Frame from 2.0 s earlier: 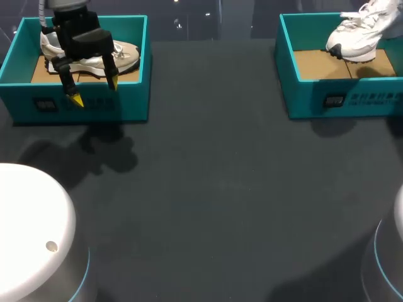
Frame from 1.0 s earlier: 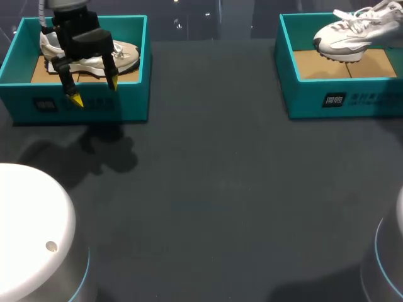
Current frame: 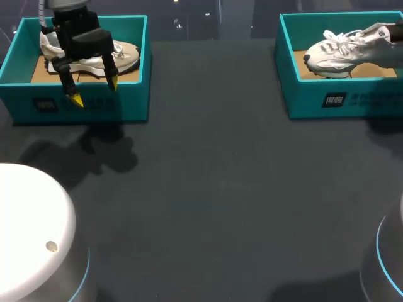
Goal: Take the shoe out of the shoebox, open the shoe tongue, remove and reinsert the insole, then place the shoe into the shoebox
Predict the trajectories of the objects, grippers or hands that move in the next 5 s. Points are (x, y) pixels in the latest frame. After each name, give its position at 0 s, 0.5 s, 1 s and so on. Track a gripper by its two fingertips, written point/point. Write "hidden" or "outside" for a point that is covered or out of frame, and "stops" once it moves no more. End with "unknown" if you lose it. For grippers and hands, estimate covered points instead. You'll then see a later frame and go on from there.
white sneaker: (359, 51) (360, 55) (358, 62) (355, 69) (353, 75) stops
robot's right gripper: outside outside outside outside (402, 74)/outside (399, 80)/outside (398, 81)/outside (396, 80)/outside (389, 72)/outside (393, 63)/outside (399, 59)/outside

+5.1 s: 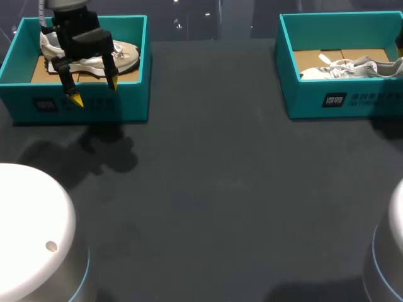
robot's left gripper: (110, 91)/(82, 106) (110, 91)/(82, 106) (90, 75)/(60, 90) (56, 56)/(22, 66) (39, 39)/(4, 46) (33, 33)/outside (38, 25)/(5, 23) (51, 34)/(21, 31) (56, 41)/(32, 40) (55, 47)/(36, 46) (53, 52)/(37, 51)
robot's right gripper: (400, 58)/outside outside stops

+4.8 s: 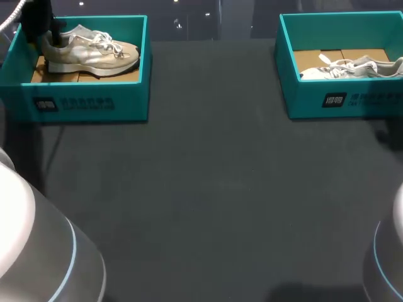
beige sneaker: (88, 53) (89, 53) (81, 42) (71, 19) (77, 6) (101, 8) (135, 29) (163, 57) (190, 88) (218, 122) (233, 137)
robot's left gripper: (54, 51)/(37, 50) (47, 53)/(42, 53) (38, 46)/(33, 45) (24, 23)/(19, 22) (21, 3)/(15, 2) (39, 2)/(32, 1) (71, 22)/(64, 20) (104, 58)/(97, 56) (105, 61)/(98, 59) (146, 111)/(139, 109) (167, 126)/(161, 124)

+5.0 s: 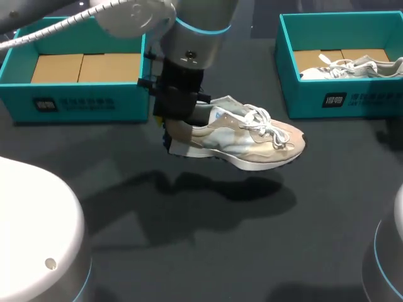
beige sneaker: (232, 135) (244, 168) (250, 186) (250, 195) (248, 199) stops
robot's left gripper: (167, 125)/(160, 123) (179, 160)/(173, 159) (192, 175)/(186, 174) (189, 181)/(183, 180) (188, 189)/(182, 188) (199, 190)/(178, 186) (186, 176)/(148, 182) (177, 162)/(145, 181) (171, 144)/(148, 171) (161, 156)/(148, 182) (154, 160)/(142, 185)

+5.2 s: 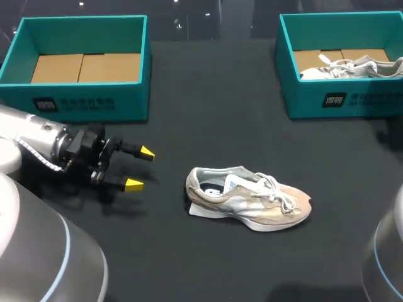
beige sneaker: (247, 199) (247, 199) (247, 199) (247, 199) (247, 199) (247, 199) (247, 199) (248, 198) (247, 191) (243, 189) (243, 189)
robot's left gripper: (153, 161)/(143, 186) (155, 167)/(148, 194) (169, 170)/(162, 197) (182, 172)/(176, 199) (191, 176)/(185, 203) (200, 178)/(194, 205) (208, 180)/(202, 207) (216, 182)/(211, 208) (215, 180)/(213, 204) (210, 179)/(209, 204) (209, 179)/(209, 204)

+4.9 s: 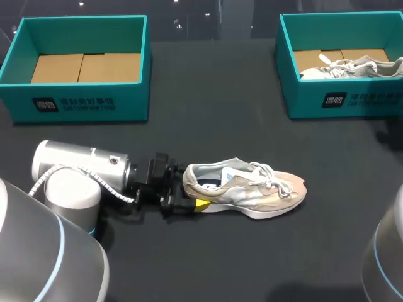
robot's right gripper: outside outside (369, 74)/outside (306, 121)/(348, 123) (296, 127)/(339, 128) (270, 147)/(311, 145) (234, 154)/(273, 154) (217, 160)/(255, 158) (210, 172)/(246, 168) (207, 176)/(240, 169) (210, 177)/(243, 168)

